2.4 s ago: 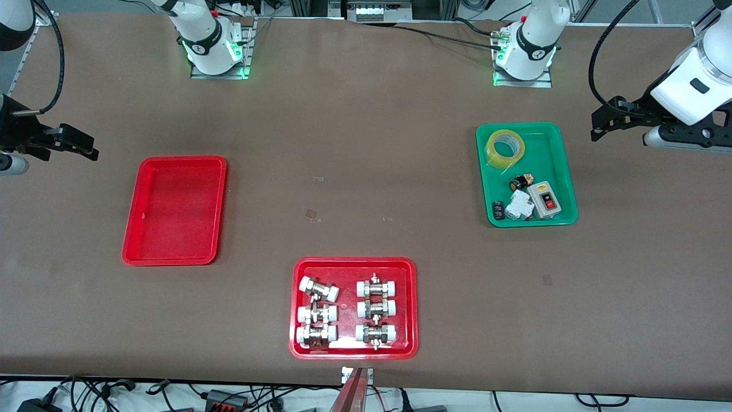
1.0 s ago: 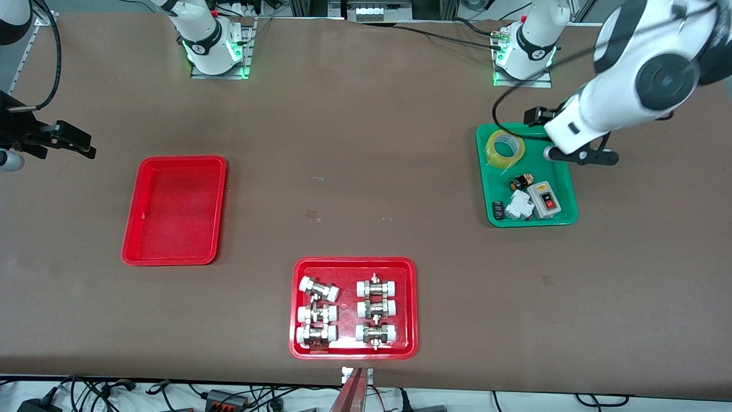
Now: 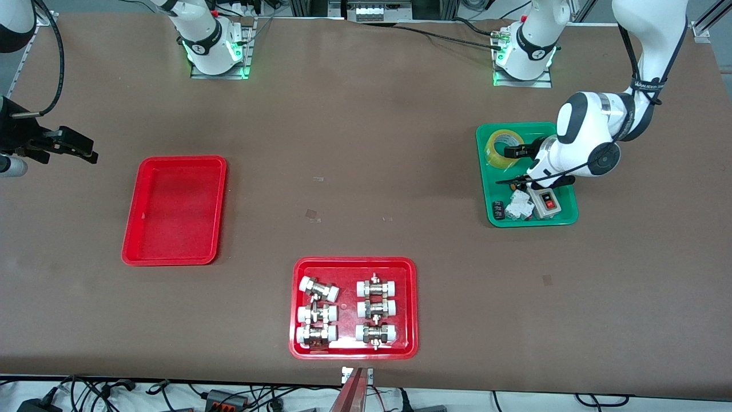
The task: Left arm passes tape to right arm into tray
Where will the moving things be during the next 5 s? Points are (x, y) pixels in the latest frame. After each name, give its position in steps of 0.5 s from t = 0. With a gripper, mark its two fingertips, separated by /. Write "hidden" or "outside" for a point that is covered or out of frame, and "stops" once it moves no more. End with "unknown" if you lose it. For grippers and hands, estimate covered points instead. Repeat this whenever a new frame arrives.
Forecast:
yellow tape roll: (504, 148) (503, 148) (503, 149) (496, 153) (453, 155) (371, 138) (350, 150) (333, 160) (336, 161) (339, 161) (342, 161)
robot's left gripper: (506, 150)/(534, 146) (504, 145)/(527, 142) (511, 143)/(518, 142) (522, 154)/(529, 153) (470, 154)/(478, 155) (370, 135)/(378, 137) (346, 155)/(353, 157) (345, 157)/(352, 158) (347, 159)/(354, 160) (353, 160)/(360, 161) (353, 158)/(360, 159)
robot's right gripper: (52, 159)/(96, 159) (52, 160)/(97, 160) (53, 159)/(98, 159) (54, 159)/(99, 159) (72, 160)/(114, 159) (123, 160)/(157, 155) (186, 154)/(212, 141) (241, 154)/(268, 128) (282, 169)/(310, 143) (293, 173)/(321, 147) (306, 174)/(335, 148)

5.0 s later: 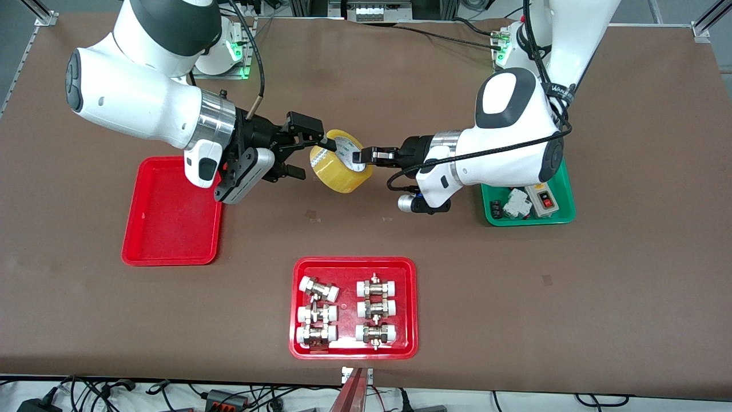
yellow tape roll: (342, 161) (343, 161) (345, 161) (345, 161) (345, 161) (345, 160) (345, 160) (347, 160) (348, 160) (345, 163) (318, 180)
robot's left gripper: (353, 158)/(360, 159) (356, 158)/(363, 159) (356, 158)/(363, 159) (356, 158)/(364, 159) (357, 158)/(364, 159) (357, 157)/(364, 158) (357, 157)/(364, 158) (358, 157)/(365, 157) (359, 157)/(367, 158) (357, 153)/(371, 155) (435, 149)/(461, 151)
robot's right gripper: (306, 174)/(335, 148) (310, 174)/(339, 148) (315, 174)/(344, 148) (316, 175)/(345, 150) (318, 176)/(346, 152) (321, 175)/(347, 153) (321, 175)/(347, 153) (319, 176)/(345, 154) (327, 171)/(344, 157) (328, 171)/(346, 156) (308, 185)/(326, 172)

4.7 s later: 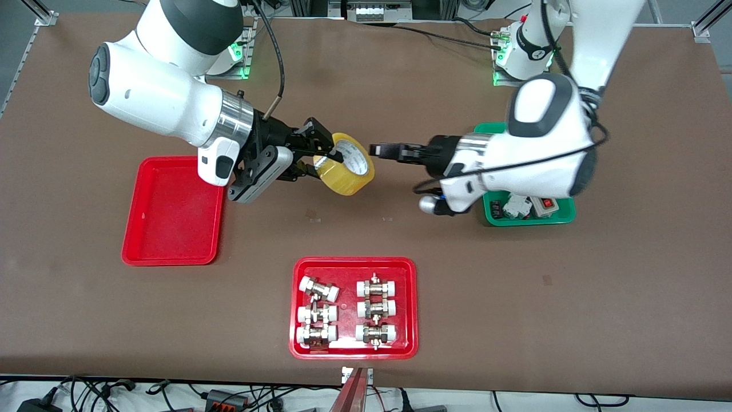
yellow tape roll: (344, 164) (297, 192) (187, 212) (182, 214) (182, 215) (179, 212) (169, 208) stops
robot's left gripper: (371, 150)/(392, 153) (495, 142)/(521, 149) (574, 139)/(613, 154) (577, 134)/(620, 149) (606, 134)/(652, 146) (608, 147)/(656, 159) (608, 142)/(656, 152) (610, 141)/(657, 152) (611, 141)/(658, 152) (613, 141)/(660, 152) (628, 143)/(675, 151)
robot's right gripper: (324, 174)/(341, 160) (275, 201)/(291, 192) (168, 218)/(177, 218) (156, 218)/(163, 218) (167, 222)/(172, 221) (168, 219)/(173, 218) (152, 213)/(163, 210) (124, 222)/(145, 216) (90, 223)/(129, 220) (34, 194)/(81, 195) (31, 190)/(79, 192)

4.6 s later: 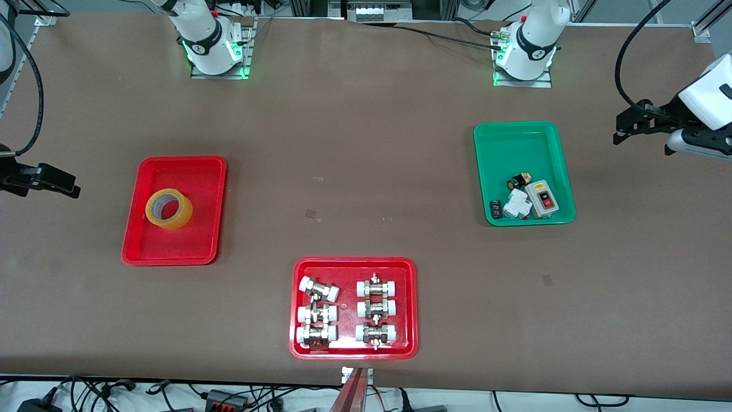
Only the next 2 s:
robot's right gripper: (31, 191)/(78, 193) (29, 190)/(77, 192) (35, 177)/(82, 180) (55, 155)/(99, 157) (50, 150)/(96, 151)

